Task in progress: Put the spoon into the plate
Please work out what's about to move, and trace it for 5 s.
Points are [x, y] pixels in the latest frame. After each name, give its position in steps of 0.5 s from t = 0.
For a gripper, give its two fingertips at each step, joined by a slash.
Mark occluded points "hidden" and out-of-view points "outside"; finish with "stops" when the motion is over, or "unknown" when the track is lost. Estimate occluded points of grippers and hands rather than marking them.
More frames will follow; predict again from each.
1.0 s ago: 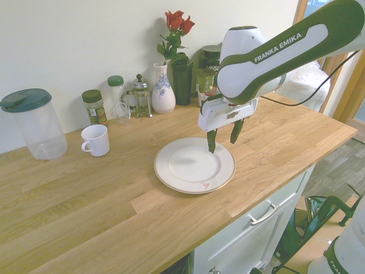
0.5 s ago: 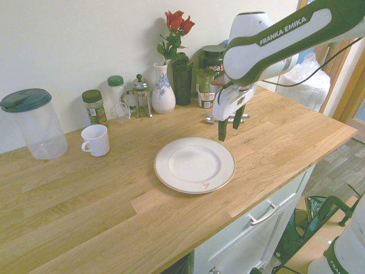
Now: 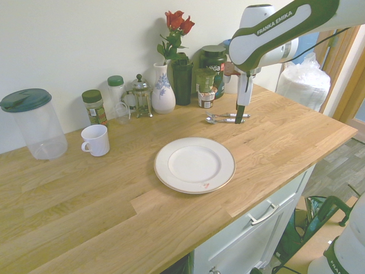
white-handled spoon: [225, 121] [225, 121] [225, 121] [225, 121] [225, 123] [225, 124] [227, 117] [223, 109] [197, 140] [185, 158] [185, 162]
robot gripper: [237, 123]/[238, 110] [237, 123]/[234, 110] [238, 129]/[235, 116] [235, 132]/[233, 119] [234, 130]/[233, 122] [234, 128]/[233, 124] [235, 121]/[235, 117] [229, 115]/[233, 111] [203, 149]/[208, 145] [190, 169]/[195, 165] [189, 170]/[196, 166]

